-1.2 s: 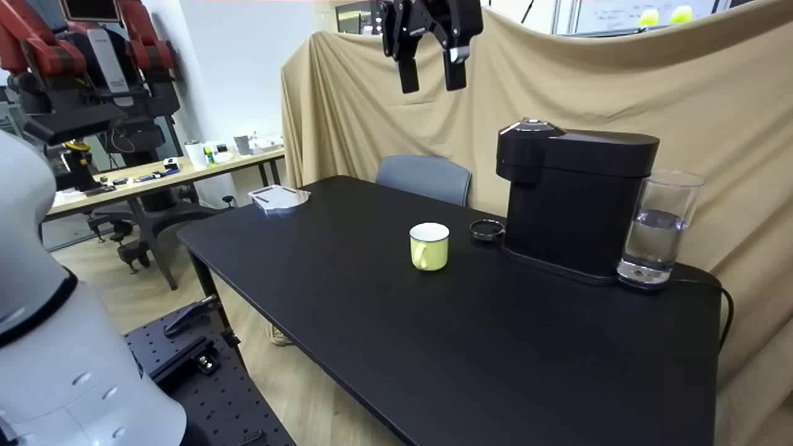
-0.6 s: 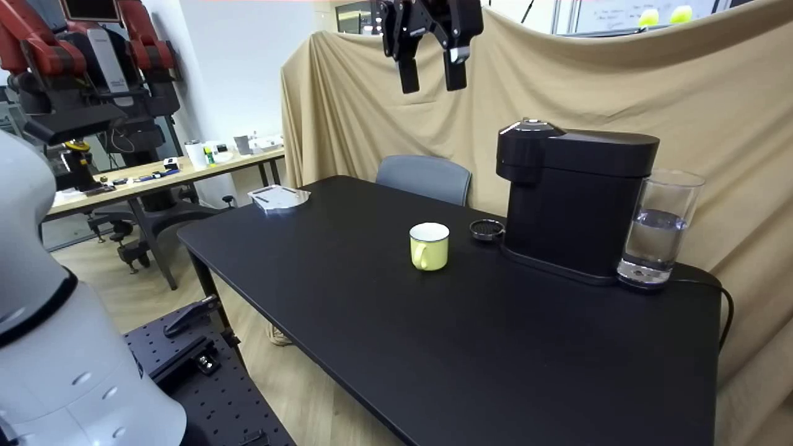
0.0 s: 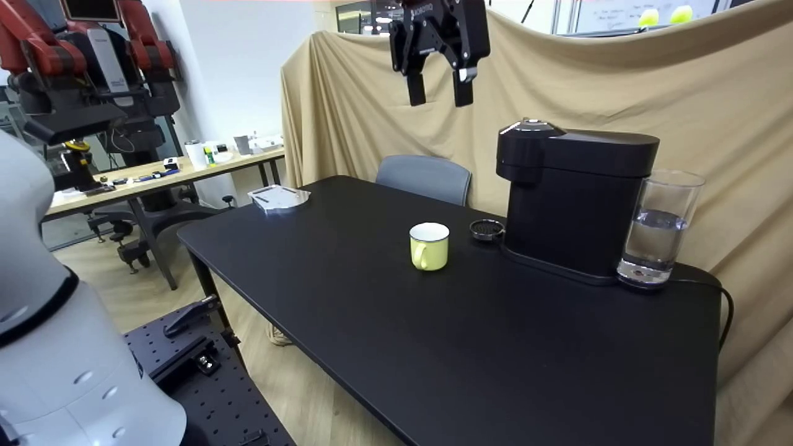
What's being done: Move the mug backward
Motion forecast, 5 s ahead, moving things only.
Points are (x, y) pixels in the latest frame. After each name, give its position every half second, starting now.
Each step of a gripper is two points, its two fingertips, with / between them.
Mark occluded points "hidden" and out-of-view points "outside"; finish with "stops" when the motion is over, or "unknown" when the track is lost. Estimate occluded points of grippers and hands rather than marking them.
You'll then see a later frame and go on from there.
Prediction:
yellow mug: (429, 247) (429, 247) (429, 247) (429, 247) (429, 247) (429, 247) (429, 247) (429, 247) (426, 244) (418, 241) (373, 244)
gripper: (463, 104)/(421, 105) (449, 145)/(411, 143) (427, 174)/(390, 170) (431, 179)/(396, 175) (427, 212)/(394, 206) (428, 231)/(396, 224) (431, 236)/(400, 230) (426, 240)/(410, 237) (420, 238)/(416, 238) (405, 235)/(401, 235) (358, 239)/(354, 239)

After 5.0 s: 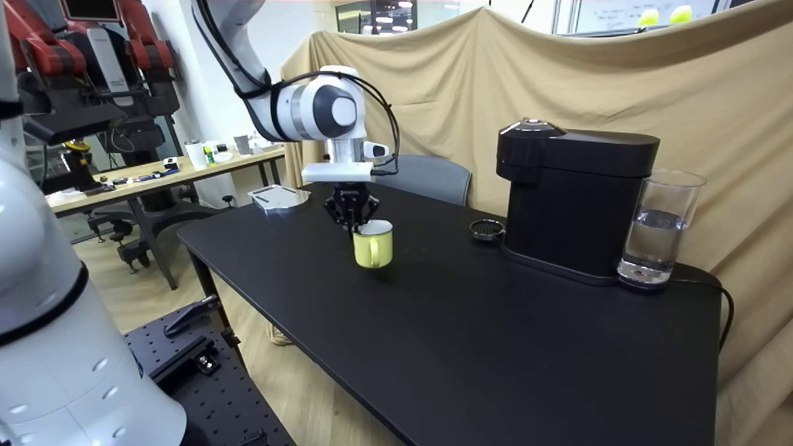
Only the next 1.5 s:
yellow mug: (373, 244) (360, 258) stops
gripper: (358, 239)/(354, 239) (345, 252)/(341, 252) (349, 256)/(337, 255) (355, 254)/(325, 252)

